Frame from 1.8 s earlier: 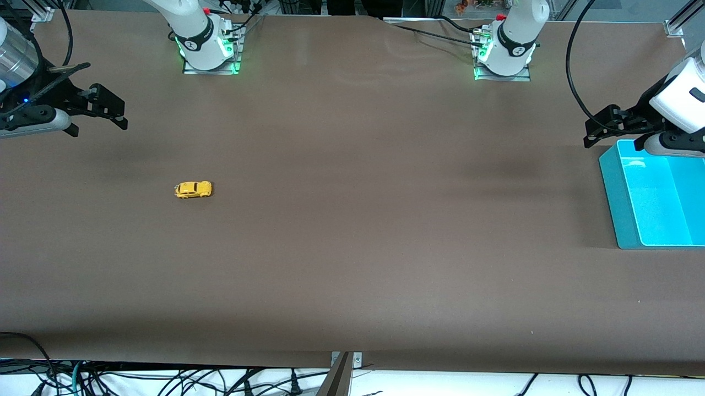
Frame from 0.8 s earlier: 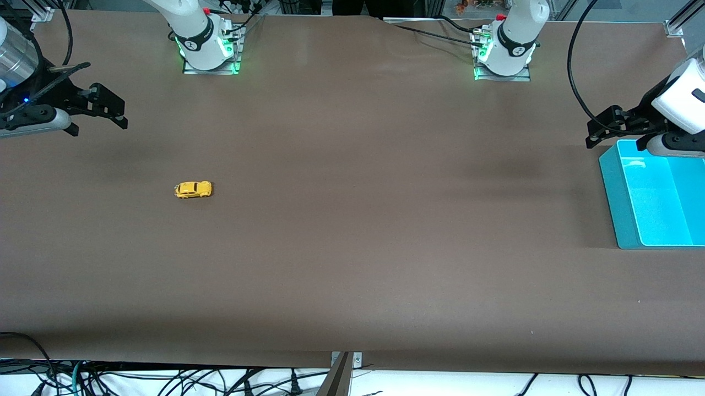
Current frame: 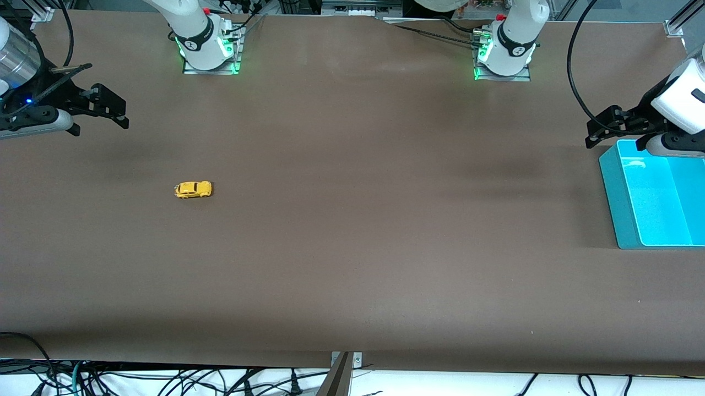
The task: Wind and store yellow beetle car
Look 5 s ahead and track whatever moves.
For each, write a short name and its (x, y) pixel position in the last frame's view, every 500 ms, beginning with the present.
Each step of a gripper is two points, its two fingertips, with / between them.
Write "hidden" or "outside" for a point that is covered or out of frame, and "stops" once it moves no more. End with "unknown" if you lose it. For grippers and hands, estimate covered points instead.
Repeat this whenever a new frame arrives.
robot's left gripper: (589, 143)/(635, 146) (589, 143)/(636, 146) (590, 143)/(636, 146) (589, 143)/(635, 146) (589, 143)/(635, 146) (589, 143)/(635, 146) (585, 143)/(631, 146) (579, 142)/(626, 146) (568, 140)/(616, 145) (568, 140)/(616, 145) (584, 143)/(632, 146)
robot's right gripper: (80, 132)/(125, 125) (80, 131)/(125, 124) (80, 129)/(125, 122) (86, 129)/(130, 122) (115, 142)/(153, 129) (148, 165)/(178, 146) (168, 181)/(186, 154) (177, 198)/(184, 170) (179, 202)/(184, 175) (183, 200)/(187, 178) (191, 196)/(194, 183)

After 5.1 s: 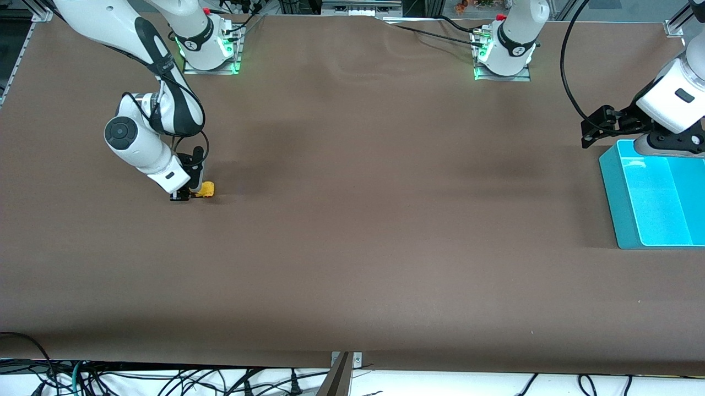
yellow toy beetle car: (196, 190) (195, 190) (195, 190) (194, 190) (174, 187) (154, 184) (133, 181) (126, 179) (150, 177) (247, 177) (374, 178)
robot's left gripper: (586, 143)/(633, 146) (588, 144)/(636, 146) (587, 142)/(635, 144) (599, 144)/(647, 144) (596, 143)/(643, 144) (598, 143)/(645, 144) (603, 143)/(650, 143) stops
robot's right gripper: (191, 196)/(194, 183) (192, 196)/(195, 184) (196, 196)/(199, 184) (189, 197)/(191, 184) (165, 197)/(167, 184) (148, 194)/(150, 181) (127, 187)/(128, 175) (120, 185)/(122, 172) (119, 190)/(124, 169) (114, 207)/(124, 179) (109, 200)/(129, 171)

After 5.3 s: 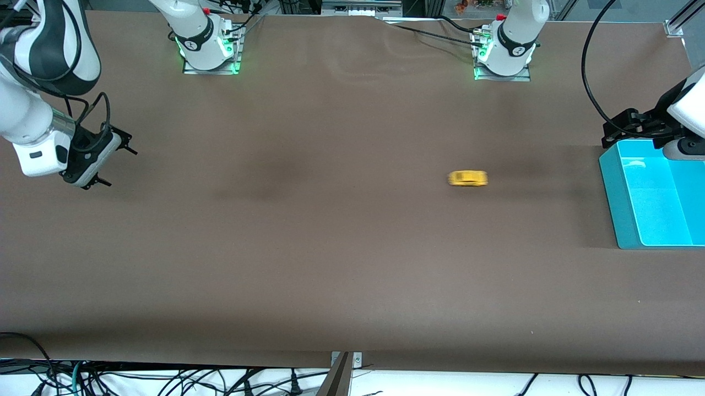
yellow toy beetle car: (468, 178) (513, 178) (558, 178) (585, 178) stops
robot's left gripper: (605, 143)/(652, 144) (604, 141)/(651, 142) (593, 137)/(638, 140) (596, 126)/(635, 144) (593, 128)/(624, 151) (587, 139)/(608, 165) (581, 150)/(593, 177) (590, 161)/(596, 189) (588, 167)/(593, 193) (582, 174)/(585, 191) (583, 177)/(585, 191)
robot's right gripper: (109, 183)/(133, 154) (105, 166)/(136, 142) (92, 131)/(131, 116) (74, 120)/(116, 109) (72, 116)/(116, 106) stops

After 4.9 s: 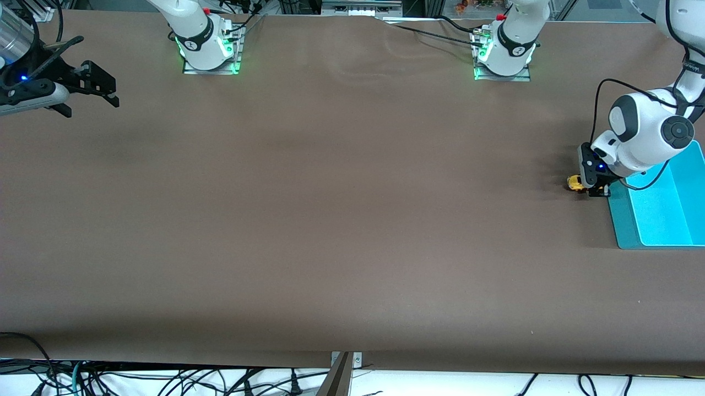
yellow toy beetle car: (585, 183) (598, 178) (637, 168) (656, 165) (653, 171) (649, 177) (648, 180) (648, 180) hidden (648, 180) (648, 180)
robot's left gripper: (583, 177)/(585, 191) (593, 171)/(592, 187) (642, 160)/(643, 177) (660, 162)/(662, 178) (647, 174)/(650, 189) (661, 172)/(664, 199) (689, 157)/(695, 189) (666, 148)/(682, 182) (608, 148)/(637, 179) (582, 139)/(620, 160) (574, 141)/(618, 148)

